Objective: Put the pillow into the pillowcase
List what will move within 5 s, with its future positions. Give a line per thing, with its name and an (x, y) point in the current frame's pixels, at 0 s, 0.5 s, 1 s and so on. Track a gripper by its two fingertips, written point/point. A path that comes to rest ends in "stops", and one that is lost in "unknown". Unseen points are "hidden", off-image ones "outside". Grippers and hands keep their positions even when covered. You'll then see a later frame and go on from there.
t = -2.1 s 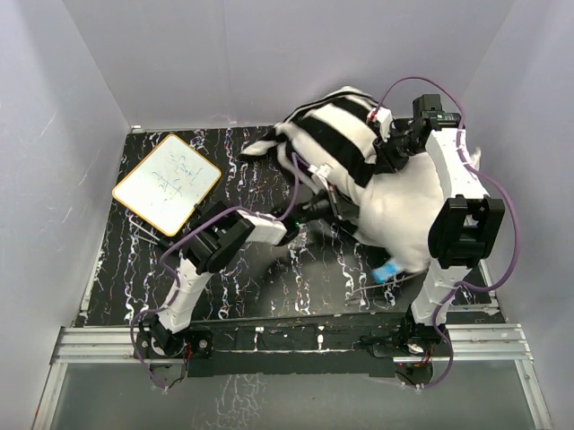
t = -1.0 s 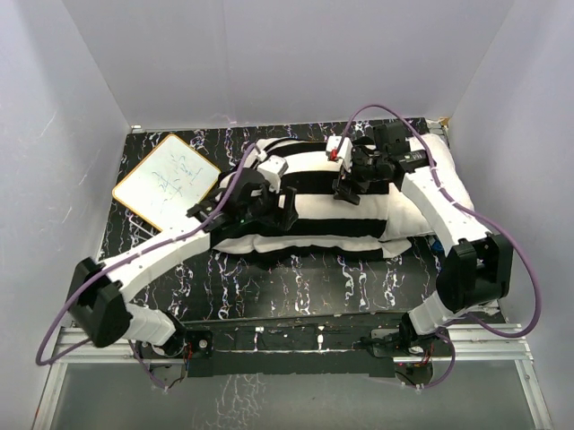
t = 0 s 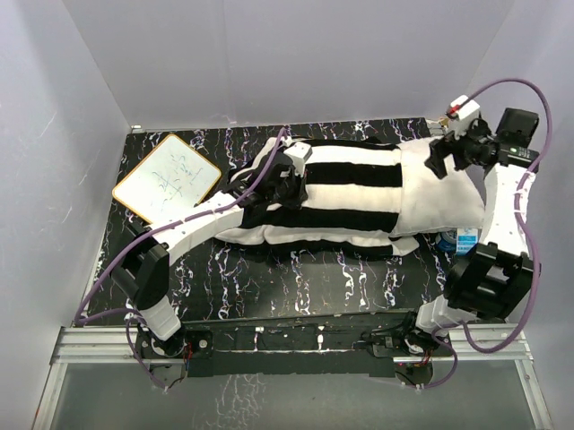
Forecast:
white pillow: (381, 190) (375, 188) (371, 189) (368, 192) (368, 192) (368, 192) (360, 192) (367, 199) stops
black and white striped pillowcase: (314, 197) (317, 197) (313, 197) (305, 198) (304, 198) (302, 197) (299, 197) (303, 188) (300, 194) stops
robot's left gripper: (305, 195)/(307, 196) (327, 190)/(328, 191) (322, 208)/(330, 209) (293, 218)/(312, 222) (272, 237)/(291, 239) (286, 229)/(288, 229) (322, 211)/(324, 211) (297, 230)/(310, 228) (284, 160)/(306, 161) (300, 159)/(303, 159) (339, 159)/(340, 159)
robot's right gripper: (423, 162)/(451, 142) (408, 187)/(410, 185) (380, 186)/(382, 184) (385, 193)/(387, 191) (385, 195)/(387, 193) (384, 197)/(386, 195) (358, 198)/(360, 196) (383, 214)/(387, 209) (408, 179)/(424, 163) (391, 181)/(395, 177) (357, 163)/(359, 161)

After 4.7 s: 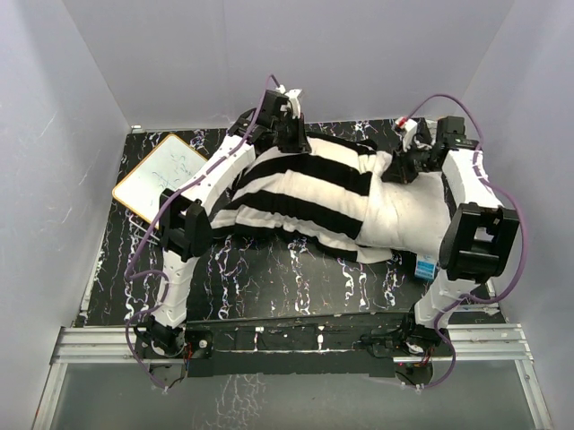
white pillow: (368, 197) (369, 205) (372, 209) (377, 180) (370, 174) (358, 182) (353, 182) (353, 180) (351, 179) (352, 180) (356, 190)
black and white striped pillowcase: (298, 193) (302, 193) (305, 193) (305, 177) (306, 163) (308, 169) (308, 173) (307, 166) (305, 163) (305, 170) (309, 175)
robot's left gripper: (311, 151)/(313, 151) (326, 178)/(327, 178) (317, 186)/(318, 186) (319, 172)/(321, 173) (321, 122)/(323, 122) (285, 228)/(294, 231) (273, 193)/(287, 194) (278, 181)/(299, 180) (299, 170)/(301, 170) (303, 198)/(305, 198) (297, 210)/(299, 211)
robot's right gripper: (379, 177)/(381, 176) (366, 175)/(368, 174) (406, 162)/(425, 141) (377, 183)/(379, 181) (389, 106)/(392, 102) (364, 234)/(364, 231) (362, 223)/(363, 219) (362, 217)/(363, 214) (357, 215)/(359, 212) (352, 232)/(354, 221) (409, 191)/(427, 166)

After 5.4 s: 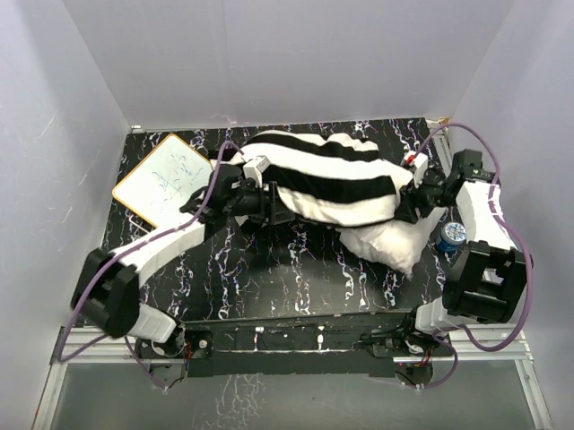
white pillow: (359, 199) (359, 201) (359, 201) (347, 193) (335, 198) (334, 199) (340, 194) (342, 199) (345, 203) (345, 203) (343, 212)
black and white striped pillowcase: (312, 177) (309, 185) (308, 185) (290, 176) (283, 182) (283, 184) (285, 176) (288, 196) (289, 207) (290, 204) (295, 185)
robot's left gripper: (283, 214)/(295, 216) (265, 177)/(290, 177) (277, 186)/(280, 186) (327, 174)/(329, 174) (307, 208)/(317, 208) (248, 173)/(270, 175) (306, 170)/(308, 171) (295, 233)/(296, 233) (279, 213)/(296, 215) (255, 198)/(276, 197) (299, 164)/(302, 164)
robot's right gripper: (392, 215)/(400, 205) (390, 213)/(393, 211) (383, 218)/(398, 204) (372, 197)/(374, 195) (370, 209)/(371, 207) (371, 210)/(373, 208) (355, 200)/(356, 198) (373, 207)/(377, 203) (378, 172)/(392, 145) (360, 190)/(361, 185) (343, 201)/(345, 199)

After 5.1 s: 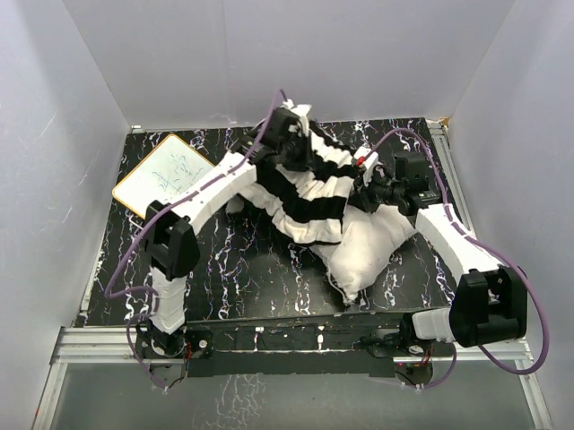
white pillow: (343, 213) (345, 215) (349, 217) (354, 218) (346, 212) (337, 207) (339, 209) (342, 211) (344, 213) stops
black and white striped pillowcase: (296, 182) (298, 187) (299, 189) (300, 191) (290, 183) (278, 174) (283, 178) (289, 183) (288, 190) (283, 198) (282, 194)
robot's left gripper: (315, 169)/(317, 169) (296, 189)/(313, 191) (275, 149)/(299, 152) (291, 144)/(297, 145) (335, 147)/(337, 148) (324, 220)/(327, 220) (277, 128)/(304, 132) (296, 150)/(298, 150) (366, 184)/(368, 185) (307, 176)/(312, 176) (308, 156)/(331, 161)
robot's right gripper: (344, 200)/(346, 197) (348, 208)/(351, 203) (384, 193)/(395, 178) (378, 208)/(385, 201) (364, 184)/(365, 182) (360, 201)/(363, 198) (366, 208)/(371, 200) (364, 206)/(369, 200) (363, 186)/(365, 185) (368, 194)/(373, 187) (378, 209)/(391, 179)

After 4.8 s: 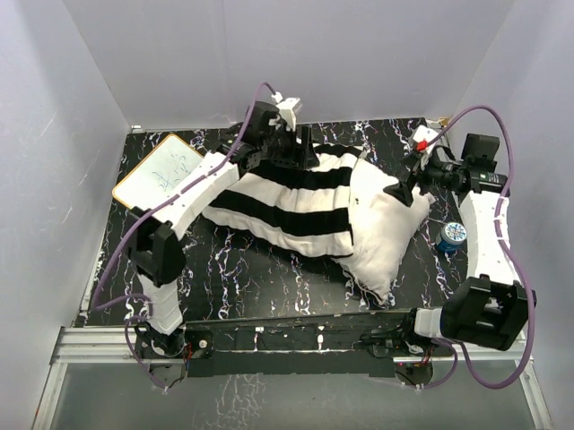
white pillow: (350, 215) (346, 213) (345, 207) (343, 196) (344, 210) (342, 211) (339, 212) (337, 213) (345, 195) (372, 146) (390, 110)
black and white striped pillowcase: (283, 197) (282, 190) (283, 187) (289, 184) (289, 191) (289, 193) (291, 203) (293, 212) (304, 209) (332, 183) (353, 166)
robot's left gripper: (301, 161)/(320, 164) (339, 179)/(366, 190) (359, 185)/(361, 186) (414, 157)/(415, 157) (375, 195)/(376, 195) (410, 163)/(411, 162) (438, 180)/(439, 180) (408, 168)/(408, 167) (419, 157)/(420, 156) (421, 140)/(422, 139) (400, 98)/(401, 98)
robot's right gripper: (382, 189)/(399, 161) (381, 218)/(393, 189) (376, 207)/(378, 202) (372, 167)/(374, 166) (413, 199)/(432, 177) (375, 205)/(377, 204) (388, 141)/(390, 141) (360, 184)/(362, 184) (355, 173)/(356, 174) (389, 120)/(390, 121) (364, 82)/(367, 78)

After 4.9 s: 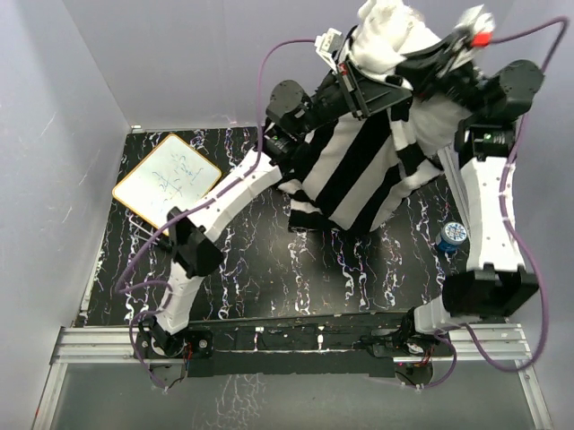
white pillow: (395, 103) (363, 152) (320, 152) (330, 187) (340, 192) (344, 190) (341, 190) (337, 186) (333, 183) (337, 191) (338, 193)
black and white striped pillowcase: (355, 161) (341, 192) (325, 184) (323, 157) (325, 149) (323, 145) (323, 145) (307, 149) (291, 154) (288, 158) (289, 159)
robot's left gripper: (408, 91)/(409, 90) (348, 195)/(349, 194) (305, 187)/(306, 187) (274, 241)/(274, 241) (268, 244)/(284, 246) (258, 243)/(284, 242) (276, 220)/(294, 219) (301, 219)/(303, 219) (301, 252)/(302, 252) (289, 276)/(299, 273) (277, 211)/(298, 218)
robot's right gripper: (383, 61)/(386, 57) (342, 175)/(343, 171) (289, 188)/(290, 184) (321, 258)/(321, 254) (350, 270)/(350, 261) (343, 273)/(331, 237) (332, 245)/(324, 214) (330, 193)/(331, 189) (326, 196)/(330, 188) (336, 225)/(338, 191) (359, 211)/(373, 184)

